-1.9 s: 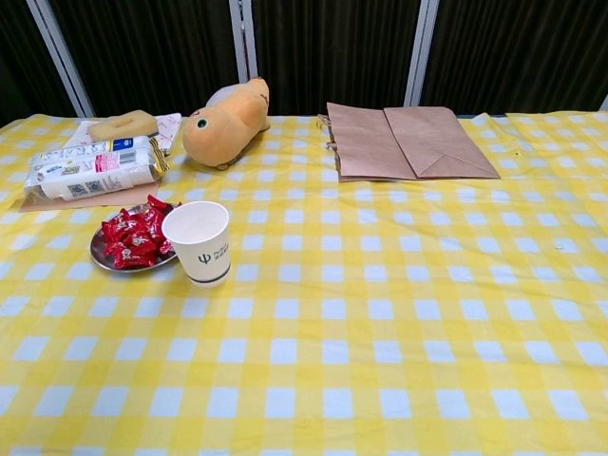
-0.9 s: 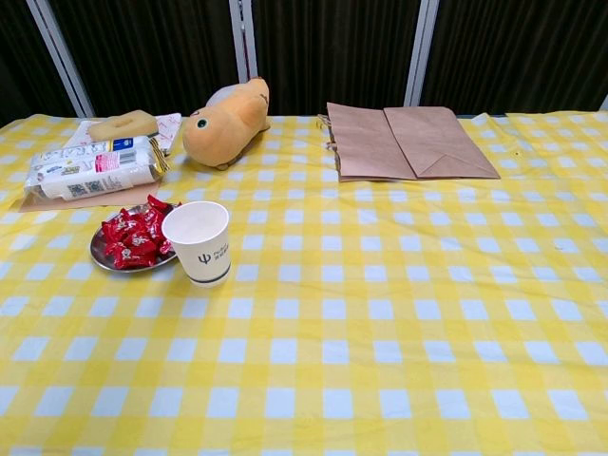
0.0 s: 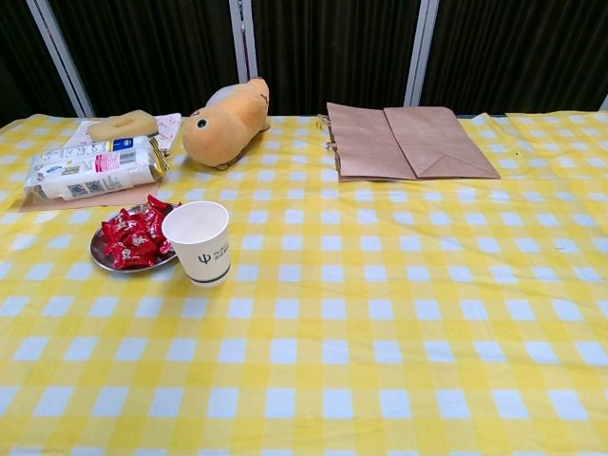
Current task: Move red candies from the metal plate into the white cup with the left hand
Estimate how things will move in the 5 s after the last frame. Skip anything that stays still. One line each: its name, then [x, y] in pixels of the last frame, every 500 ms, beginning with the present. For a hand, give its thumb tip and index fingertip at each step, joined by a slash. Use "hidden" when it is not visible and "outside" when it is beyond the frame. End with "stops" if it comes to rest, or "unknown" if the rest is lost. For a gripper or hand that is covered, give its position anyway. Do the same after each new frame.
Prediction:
red wrapped candy: [136, 237] [136, 237] [136, 237] [136, 239] [136, 240] [134, 243] [129, 241] [123, 230] [109, 216] [103, 197] [123, 176]
red wrapped candy: [144, 247] [144, 247] [144, 247] [144, 247] [144, 247] [140, 250] [138, 247] [138, 236] [128, 224] [124, 206] [147, 186]
red wrapped candy: [133, 224] [133, 224] [133, 224] [132, 224] [130, 224] [127, 224] [124, 224] [126, 223] [127, 222] [129, 229] [132, 238]
red wrapped candy: [135, 259] [135, 259] [135, 259] [135, 259] [136, 258] [130, 256] [119, 256] stops
red wrapped candy: [117, 252] [117, 252] [117, 252] [116, 251] [115, 250] [104, 248] [89, 251] [82, 261] [71, 273] stops
left hand: outside [1, 236]/[56, 164] [85, 254]/[136, 182] [110, 263]/[146, 205] [127, 267]/[154, 222] [130, 263]/[148, 232] [129, 254]/[135, 233] [130, 240]/[129, 223] [118, 226]/[113, 212] [113, 207]/[108, 196] [135, 185]/[129, 175]

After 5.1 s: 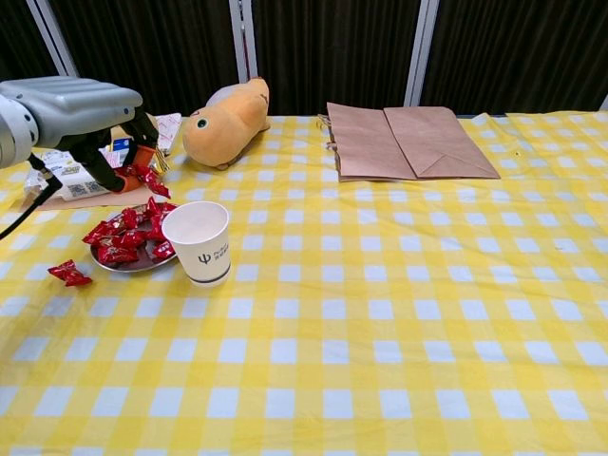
red wrapped candy: [128, 172] [168, 184] [176, 199] [178, 208] [189, 228] [194, 247] stops
red wrapped candy: [154, 181] [192, 194] [201, 211] hidden hidden hidden hidden hidden hidden hidden hidden
red wrapped candy: [157, 230] [157, 230] [157, 230] [157, 230] [157, 230] [157, 230] [157, 230] [157, 230] [155, 233] [153, 240] [151, 243]
left hand: [141, 180]/[135, 170] [182, 193]/[176, 183] [189, 209]/[182, 199] [189, 216]/[191, 201] [191, 214]/[203, 191] [182, 209]/[203, 177] [137, 226]/[178, 170] [123, 252]/[159, 204] [124, 260]/[152, 222] [125, 264]/[142, 235] [130, 252]/[134, 235]

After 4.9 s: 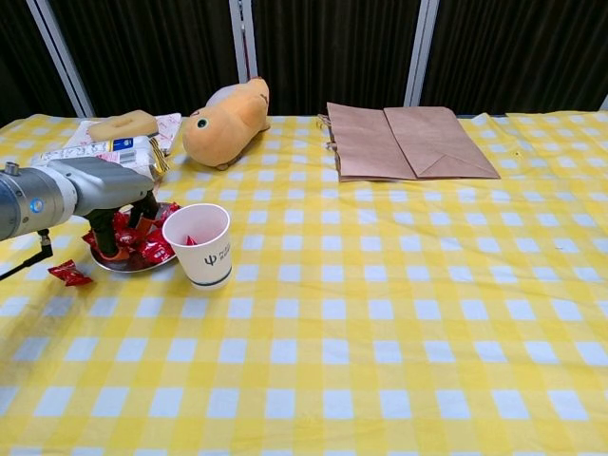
red wrapped candy: [126, 237] [126, 234] [127, 208] [142, 177] [175, 186] [194, 226] [199, 246] stops
red wrapped candy: [113, 250] [111, 251] [113, 250] [114, 250] [114, 250] [114, 250] [114, 250] [114, 250] [114, 250] [119, 252] [126, 253]
left hand: [129, 254]/[136, 236] [135, 245]/[128, 234] [138, 221]/[126, 212] [154, 191]/[139, 183] [186, 203]/[179, 191] [199, 213]/[204, 195] [159, 207]/[199, 154] [77, 226]/[123, 169] [76, 225]/[124, 161] [93, 229]/[139, 169] [111, 237]/[156, 180]

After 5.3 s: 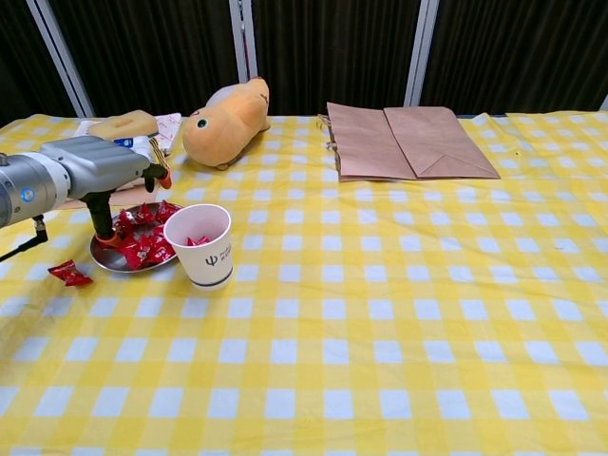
red wrapped candy: [153, 243] [153, 244] [153, 245] [150, 245] [145, 243] [143, 239] [141, 222] [152, 185] [179, 184] [195, 211] [199, 232]
red wrapped candy: [133, 253] [131, 256] [133, 257] [131, 253] [125, 251] [120, 253] stops
left hand: [123, 246]/[168, 188] [119, 240]/[167, 185] [132, 257]/[186, 202] [136, 267]/[184, 216] [137, 262]/[163, 232] [142, 249]/[150, 238] [142, 230]/[147, 222] [154, 193]/[159, 184] [182, 193]/[188, 184] [189, 209]/[209, 186] [170, 210]/[212, 163]

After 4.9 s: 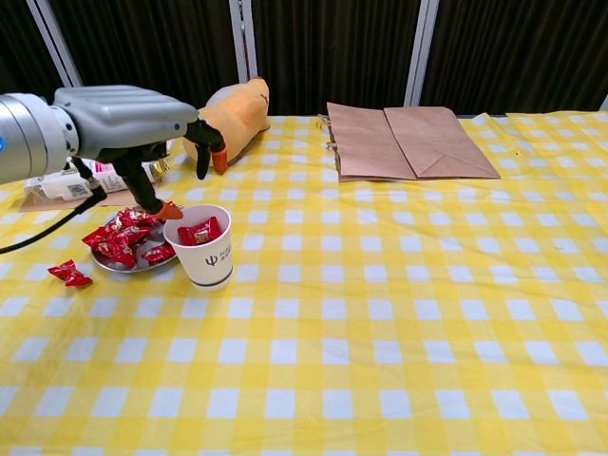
red wrapped candy: [119, 253] [119, 253] [119, 253] [122, 253] [127, 254] [133, 254] [135, 242] [154, 190] [184, 204] [198, 239] hidden
left hand: [182, 216]/[221, 174] [129, 206]/[169, 156] [107, 233]/[136, 198] [113, 257]/[136, 231] [120, 260]/[138, 239] [129, 262]/[143, 245] [130, 250]/[141, 237] [152, 202]/[161, 187] [181, 211]/[192, 194] [189, 229]/[205, 202] [157, 218]/[189, 178]

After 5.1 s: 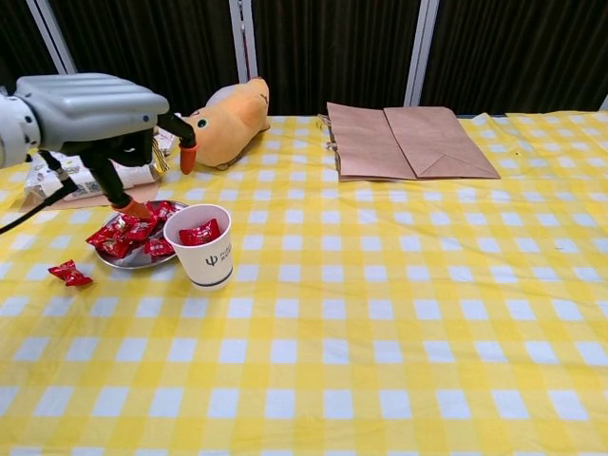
red wrapped candy: [70, 274] [70, 274] [70, 274] [70, 274] [70, 274] [70, 274] [78, 250] [124, 202] [183, 210] [207, 228] [213, 226]
left hand: [151, 216]/[186, 174] [25, 260]/[79, 221] [33, 288]/[79, 253] [49, 294]/[85, 265] [60, 289]/[85, 271] [70, 282]/[84, 276] [79, 258]/[92, 251] [124, 210]/[138, 202] [177, 219]/[192, 204] [174, 231]/[194, 202] [129, 211]/[157, 174]

